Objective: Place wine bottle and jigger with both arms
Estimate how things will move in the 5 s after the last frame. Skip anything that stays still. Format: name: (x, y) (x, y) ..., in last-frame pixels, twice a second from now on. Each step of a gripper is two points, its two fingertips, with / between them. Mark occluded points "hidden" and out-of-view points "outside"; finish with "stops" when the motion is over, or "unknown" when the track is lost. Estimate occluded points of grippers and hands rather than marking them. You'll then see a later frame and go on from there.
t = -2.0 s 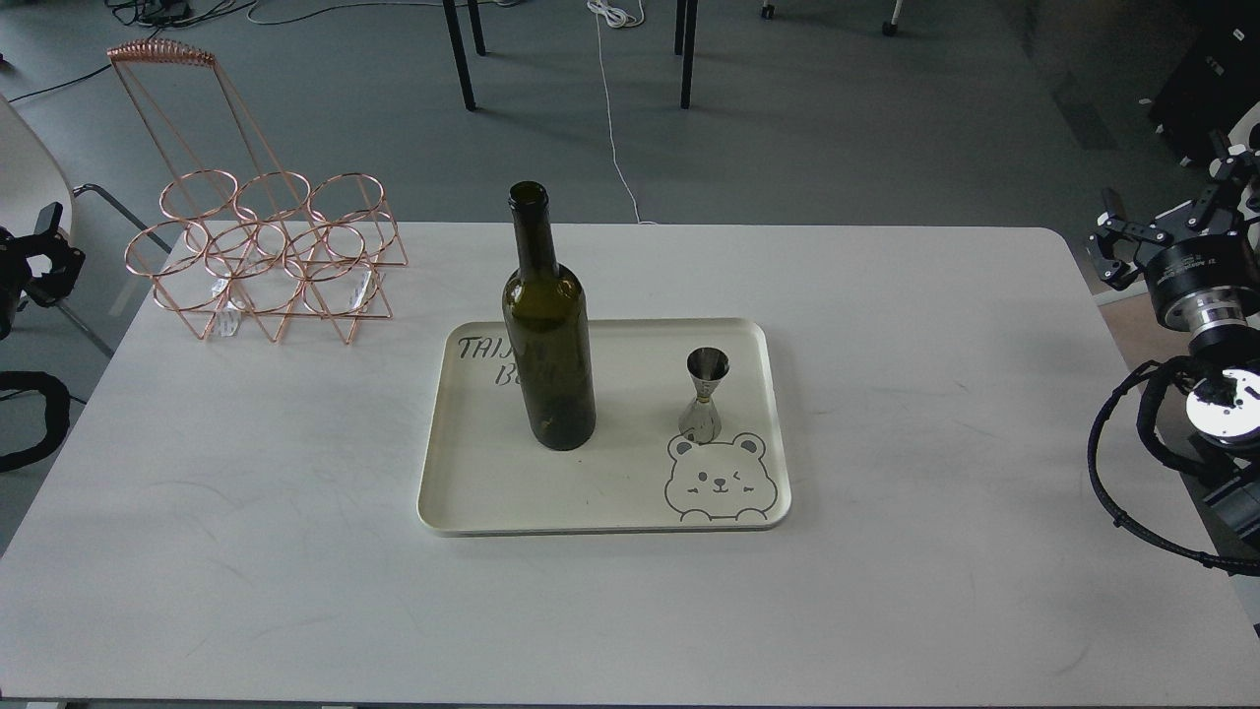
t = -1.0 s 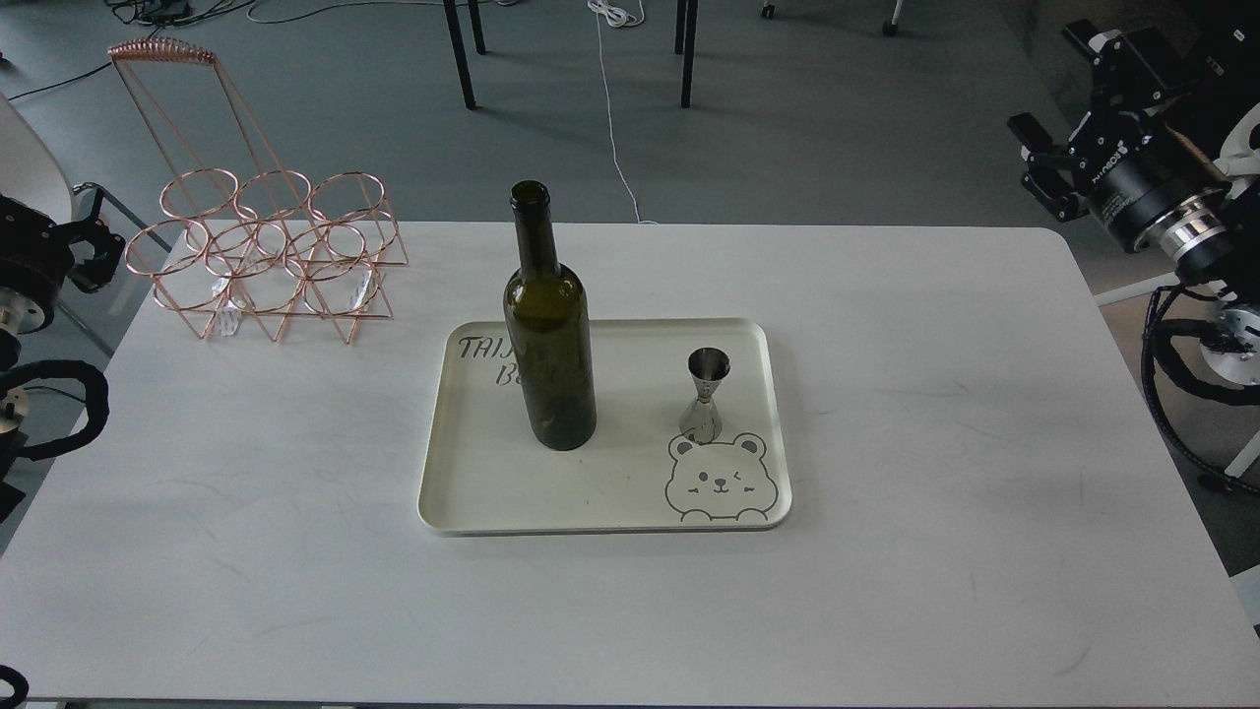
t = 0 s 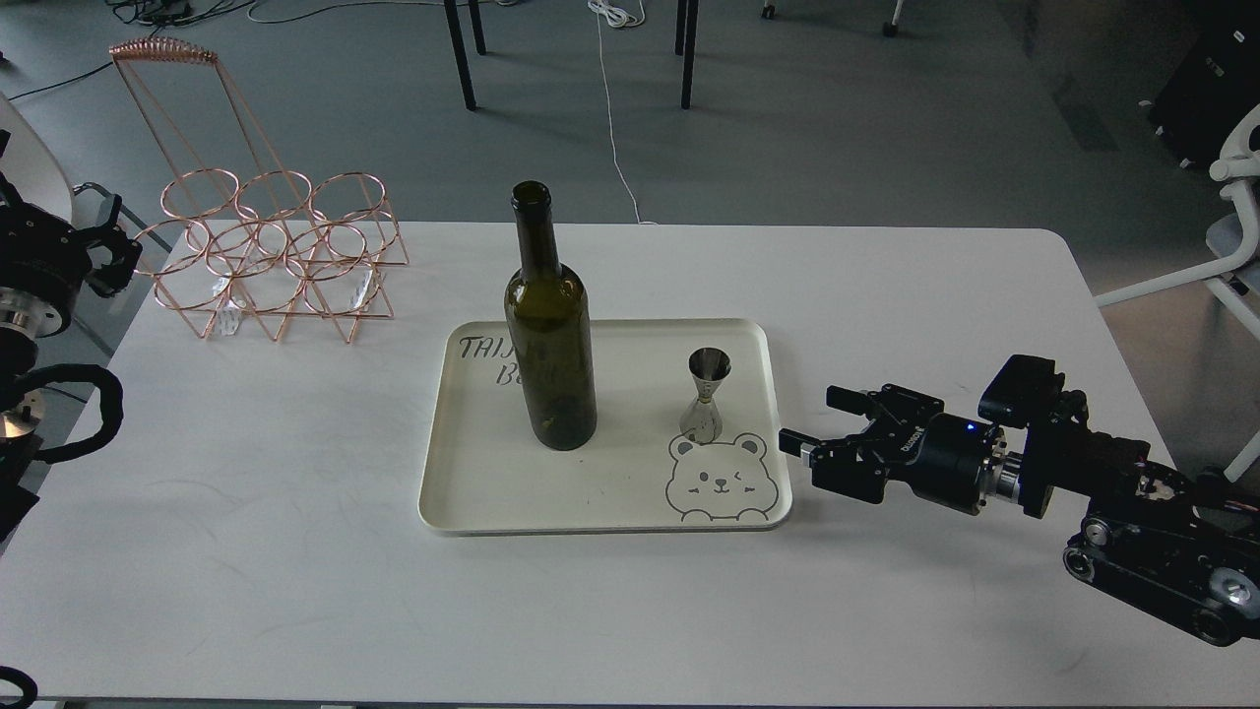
steel jigger: (705, 394) (705, 394) (705, 395) (708, 396) (732, 369) (885, 289) (961, 356) (959, 373) (959, 379) stops
robot's left gripper: (2, 141)/(107, 194) outside/(97, 194) outside/(96, 191) outside/(96, 190) outside/(80, 187) outside/(74, 183) outside/(86, 185) outside/(84, 185) outside/(82, 184) outside/(82, 181) outside/(80, 172)
robot's right gripper: (779, 441)/(821, 401) (694, 421)/(728, 380) (671, 405)/(687, 385) (681, 390)/(683, 387) (694, 345)/(697, 343) (849, 249)/(852, 247) (934, 315)/(938, 314) (932, 336)/(943, 333) (925, 349)/(954, 341) (936, 367)/(983, 353) (997, 354)/(1052, 337)

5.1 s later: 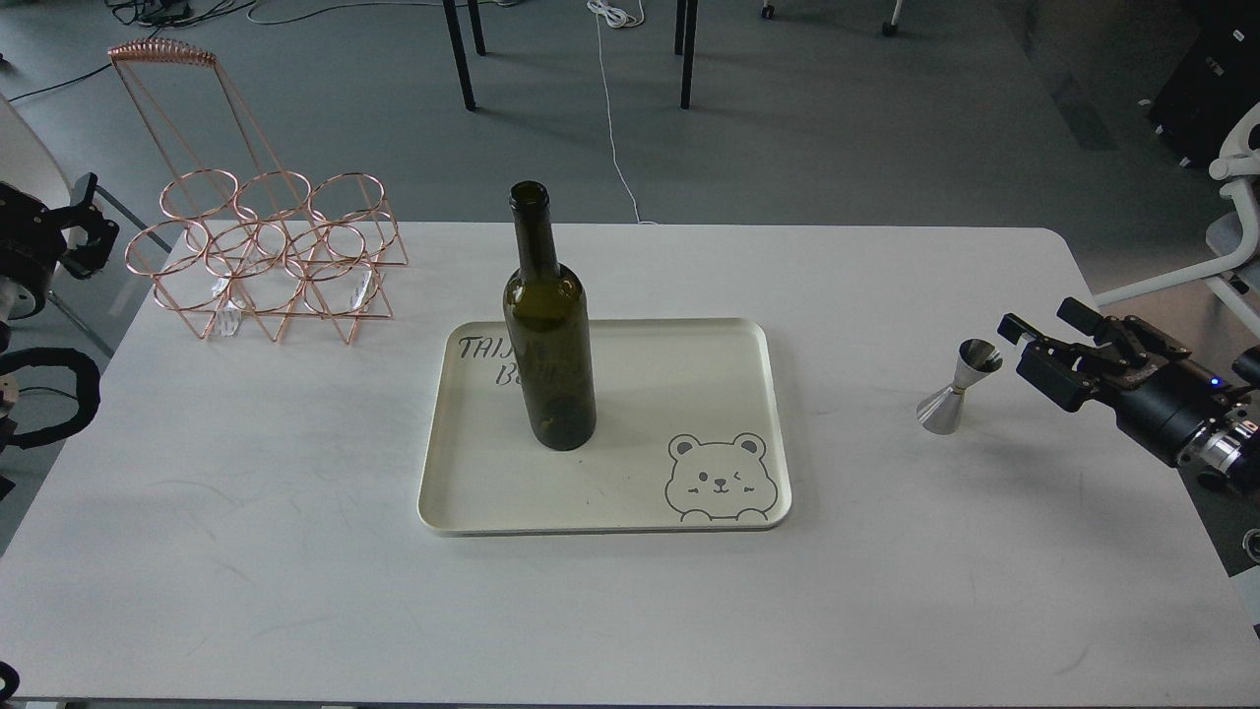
dark green wine bottle: (549, 331) (549, 331) (549, 331) (549, 331) (549, 331) (549, 331) (549, 331) (552, 335) (523, 287) (421, 177) (280, 103)
robot's left gripper: outside/(80, 173) outside/(81, 139) outside/(105, 69) (251, 60)/(272, 149) (467, 295)/(413, 244) (540, 291)/(487, 231) (574, 253)/(525, 203) (567, 241)/(545, 219) (556, 231)/(552, 226) (404, 24)/(397, 18) outside
robot's right gripper: (1005, 314)/(1064, 299) (1106, 0)/(1136, 45) outside/(1155, 45) outside/(1186, 145) outside/(1194, 150) outside/(1205, 146) outside/(1204, 150) outside/(1197, 152) outside/(1196, 153) outside/(1206, 149) outside/(1205, 146)

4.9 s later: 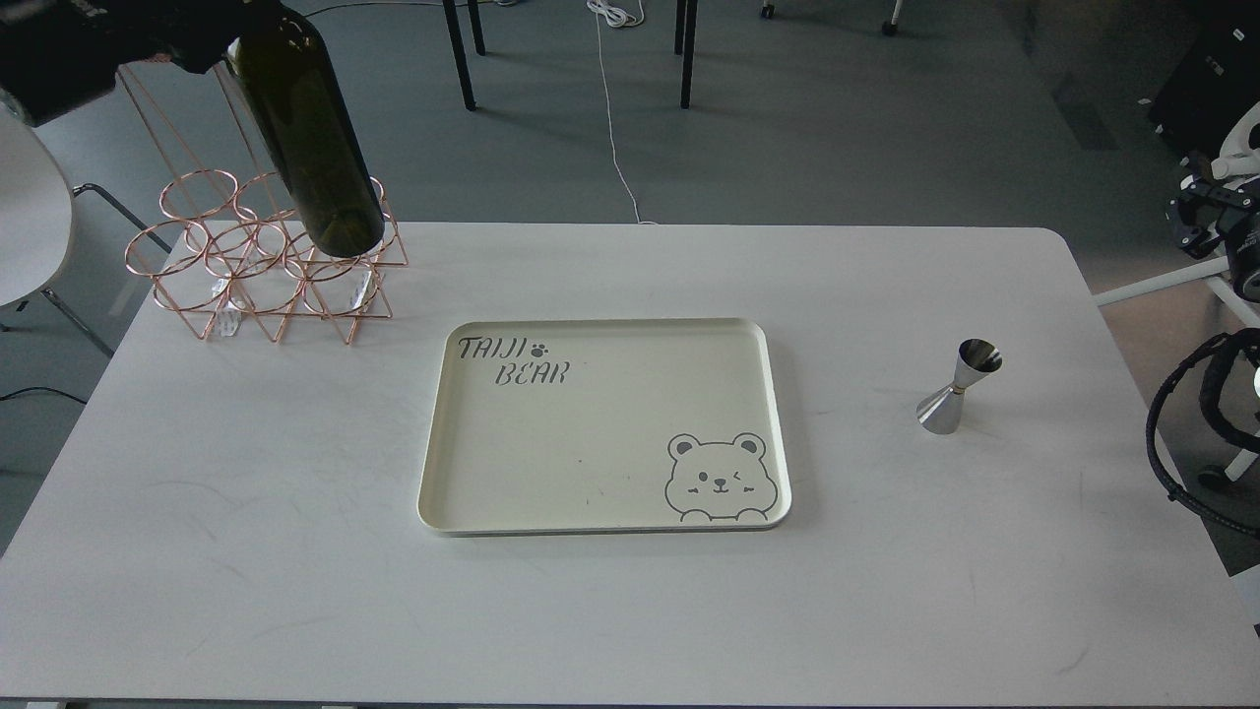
dark green wine bottle: (293, 100) (248, 108) (268, 123) (273, 131) (289, 163) (297, 176) (301, 182) (307, 191) (309, 211) stops
robot's left gripper: outside outside outside outside (250, 39)/(243, 37) (282, 82)/(260, 76) (300, 80)/(240, 64) (290, 78)/(267, 72) (291, 93)/(243, 81) (296, 88)/(227, 74) outside

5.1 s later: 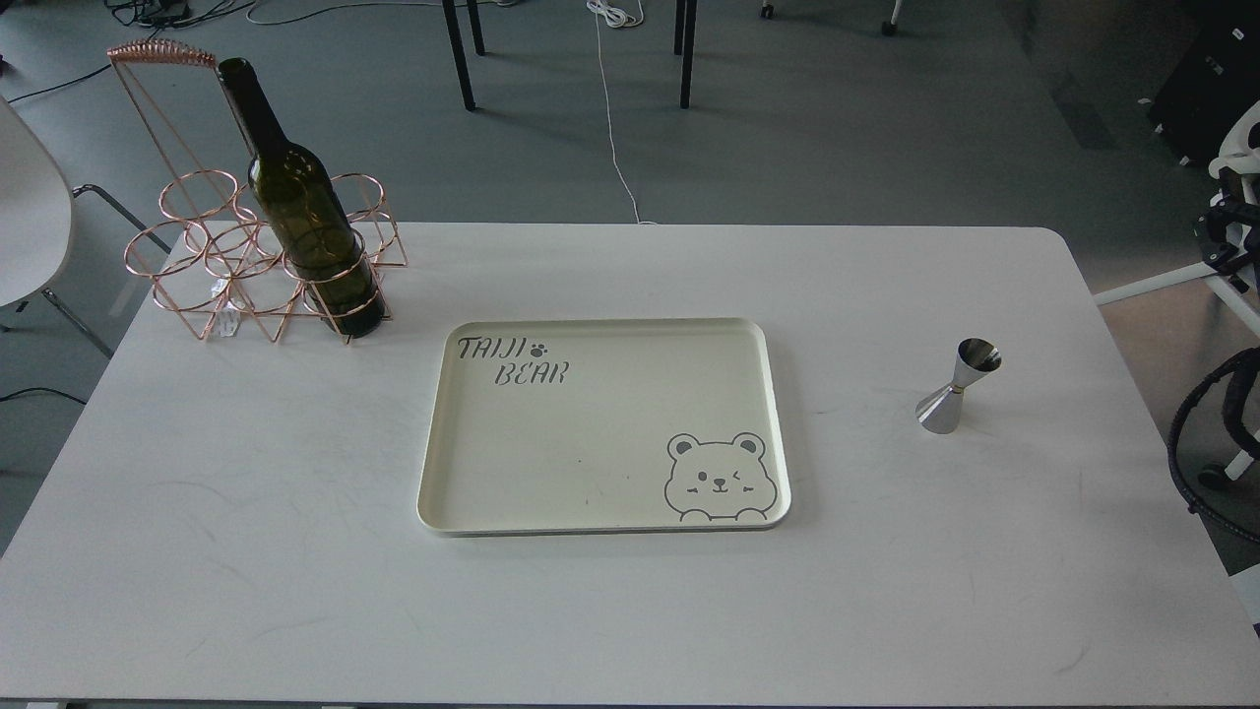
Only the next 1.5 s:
robot's left gripper: outside outside outside/(1, 135) unknown
robot's right gripper: outside/(1231, 167) outside/(1251, 126) outside/(1237, 136) unknown

